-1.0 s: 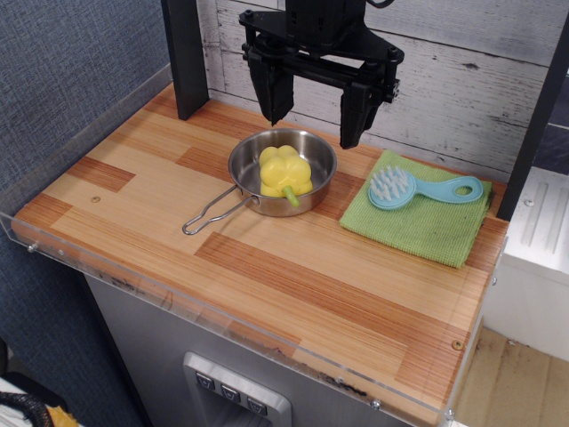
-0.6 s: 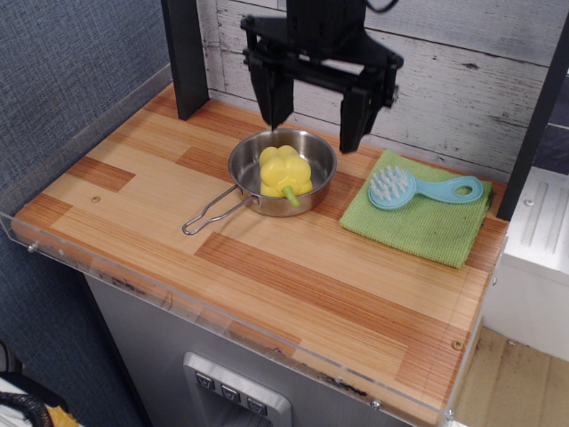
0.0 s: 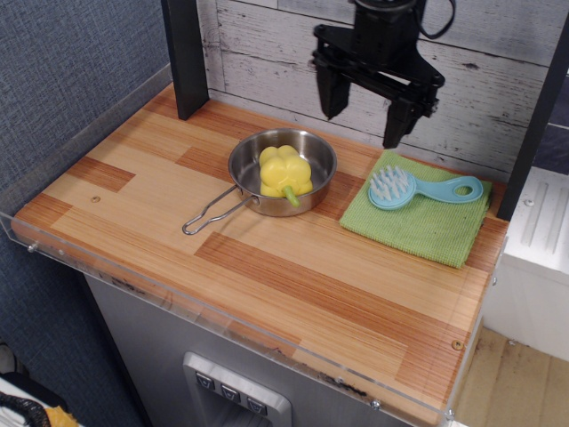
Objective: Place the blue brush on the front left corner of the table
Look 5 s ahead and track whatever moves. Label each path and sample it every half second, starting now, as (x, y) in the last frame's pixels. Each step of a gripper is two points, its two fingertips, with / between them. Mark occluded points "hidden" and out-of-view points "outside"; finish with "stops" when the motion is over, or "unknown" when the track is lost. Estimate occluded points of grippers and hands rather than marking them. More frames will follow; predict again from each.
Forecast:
blue brush: (421, 189) (421, 189) (421, 189) (423, 189) (429, 189) (426, 184) (428, 165) (433, 154) (429, 160) (413, 175) (410, 180)
green cloth: (418, 209) (418, 209) (418, 209) (419, 210) (426, 212) (429, 211) (436, 203) (440, 200) (437, 204) (429, 213) (427, 215)
black robot gripper: (331, 118)/(390, 148) (373, 127)/(429, 155) (395, 140)/(450, 168) (390, 171)/(442, 199) (391, 180)/(439, 208) (401, 185)/(431, 206) (419, 176)/(432, 189) (424, 165)/(437, 178) (421, 170)/(434, 182) (408, 185)/(421, 198) (402, 184)/(424, 202)

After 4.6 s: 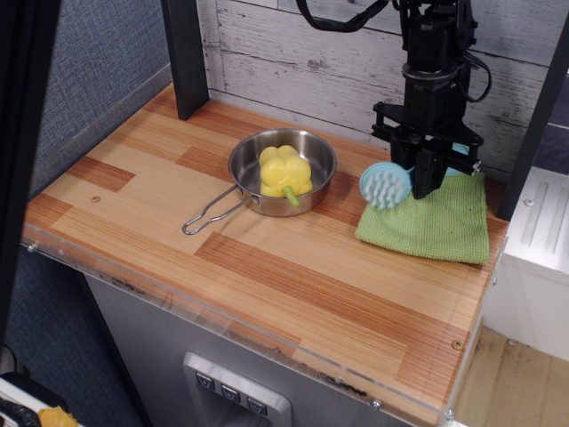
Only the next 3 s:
blue brush: (411, 176) (410, 181) (409, 187) (412, 191) (400, 180) (290, 168) (140, 169)
black robot gripper: (405, 186)/(419, 198) (401, 184)/(426, 203) (397, 182)/(433, 207) (407, 187)/(419, 197) (395, 173)/(405, 181) (287, 161)/(296, 169) (136, 164)/(147, 173)

